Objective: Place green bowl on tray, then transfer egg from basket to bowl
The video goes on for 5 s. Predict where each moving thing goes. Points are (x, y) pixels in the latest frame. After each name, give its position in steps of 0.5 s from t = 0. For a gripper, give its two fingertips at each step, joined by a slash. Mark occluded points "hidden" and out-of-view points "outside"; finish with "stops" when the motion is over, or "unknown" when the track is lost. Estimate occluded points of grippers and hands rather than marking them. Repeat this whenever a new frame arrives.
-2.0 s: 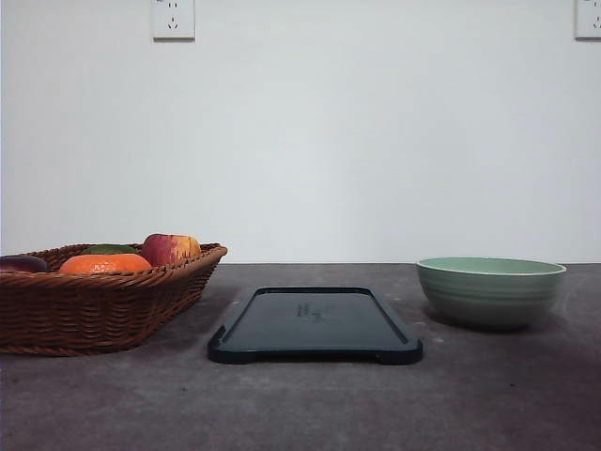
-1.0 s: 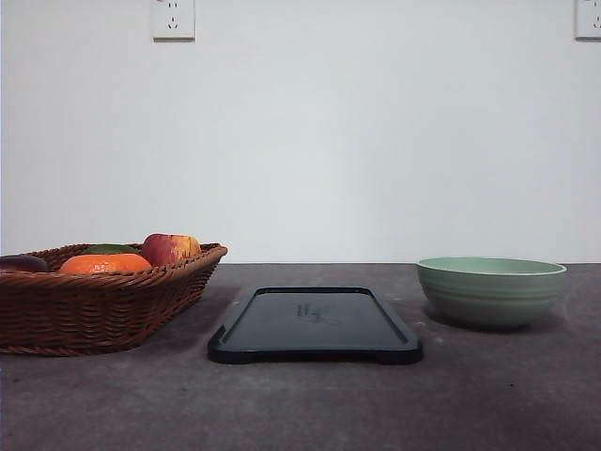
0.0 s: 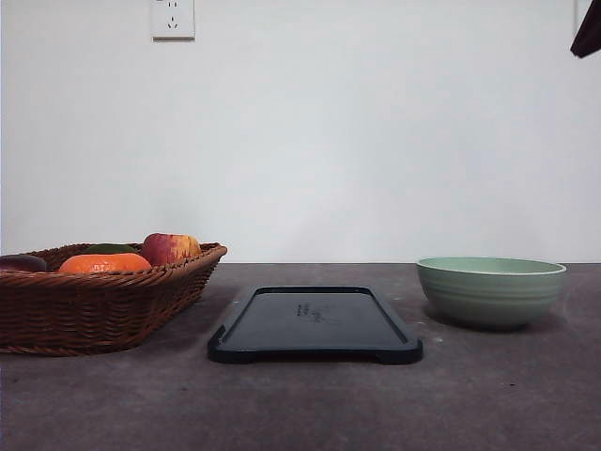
green bowl: (491, 292) (491, 292) (491, 292) (497, 289) (502, 286) (446, 233) (345, 227) (304, 247) (300, 278) (299, 284) (299, 284)
robot's left gripper: outside outside/(1, 15) stops
robot's right gripper: (569, 55)/(570, 56) (554, 63)/(591, 78) (562, 166)/outside (551, 259)/(584, 268) (562, 296)/(562, 296) (500, 187)/(500, 187) (369, 184)/(369, 184) (353, 255)/(353, 255) (344, 274)/(349, 274) (338, 227)/(355, 230) (357, 145)/(373, 150)

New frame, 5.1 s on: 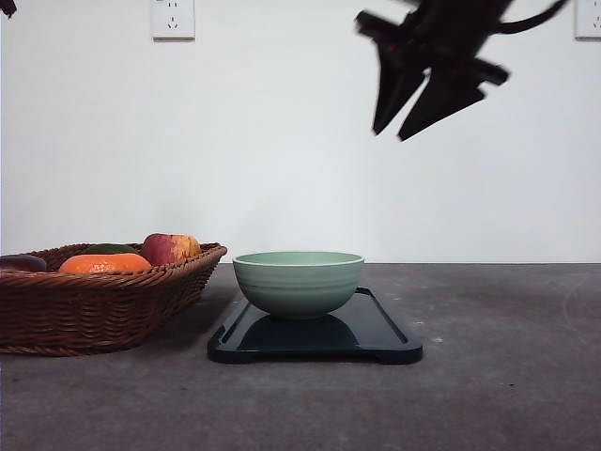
brown egg: hidden hidden hidden hidden hidden hidden hidden (98, 202) (176, 113) (254, 158) (290, 228)
robot's left gripper: outside outside/(10, 14) (58, 140)/(98, 127) (88, 225)/(126, 222) (94, 276)/(131, 275) (89, 304)/(126, 304) (96, 304)/(117, 304) (105, 218)/(124, 217) (187, 125)/(205, 121) (265, 168)/(282, 164) (311, 244)/(330, 243)
robot's right gripper: (369, 135)/(386, 140) (461, 151)/(481, 157) (466, 134)/(486, 141) (466, 134)/(486, 140) (466, 134)/(486, 140) (466, 134)/(486, 140) (466, 134)/(486, 140) (466, 134)/(486, 140) (466, 134)/(486, 140) (467, 135)/(486, 141) (471, 142)/(490, 148)

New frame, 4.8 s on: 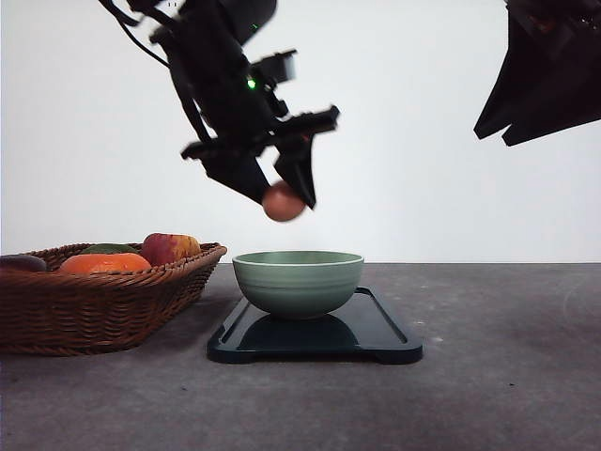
brown egg: (285, 201) (299, 269) hidden hidden hidden hidden hidden hidden hidden hidden hidden
robot's left gripper: (296, 210)/(313, 208) (313, 280)/(332, 280) (306, 295)/(339, 296) (303, 277)/(337, 277) (283, 207)/(315, 203) (206, 138)/(239, 128) (80, 137)/(117, 123) (68, 143)/(68, 143) (70, 141)/(70, 141) outside outside
robot's right gripper: (468, 138)/(488, 144) (471, 142)/(491, 148) (471, 143)/(491, 149) (472, 144)/(492, 150) (474, 147)/(493, 153) (474, 147)/(493, 153) (474, 147)/(493, 153) (485, 152)/(486, 153) stops

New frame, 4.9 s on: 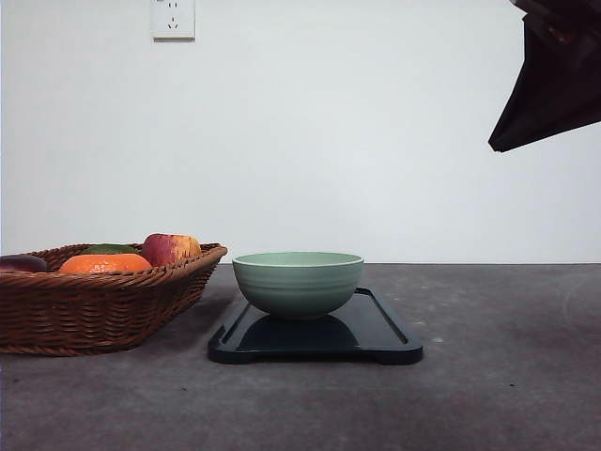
robot's right gripper: (480, 150)/(482, 151) (479, 148)/(481, 149) (479, 148)/(480, 148) (544, 100)/(546, 100) outside outside outside stops

